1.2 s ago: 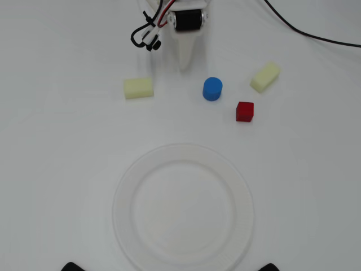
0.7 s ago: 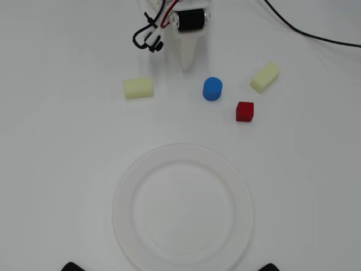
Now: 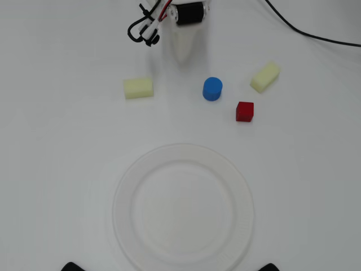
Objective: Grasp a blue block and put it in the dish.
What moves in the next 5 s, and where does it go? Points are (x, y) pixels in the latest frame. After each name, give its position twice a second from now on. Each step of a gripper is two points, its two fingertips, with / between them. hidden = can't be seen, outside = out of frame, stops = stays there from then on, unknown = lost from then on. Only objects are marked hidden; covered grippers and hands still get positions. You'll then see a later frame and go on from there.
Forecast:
blue cylindrical block: (213, 89) (213, 89) (213, 89) (209, 83) (207, 88) (183, 115) (178, 150) (178, 171) stops
white robot gripper: (181, 63)/(181, 60) (204, 82)/(199, 70) (222, 106)/(207, 77) (216, 97)/(206, 79) (214, 101)/(206, 89) (189, 128)/(184, 114) (182, 164)/(179, 149) (180, 187)/(178, 169) (188, 161)/(183, 137) (197, 111)/(188, 85) (182, 90)/(181, 69)

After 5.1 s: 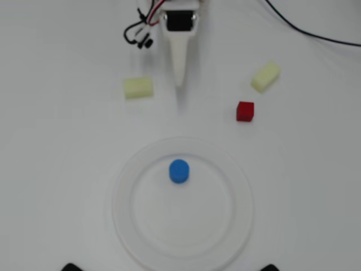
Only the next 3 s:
white robot gripper: (179, 86)/(180, 66) (179, 76)/(180, 66) (179, 69)/(179, 66) stops

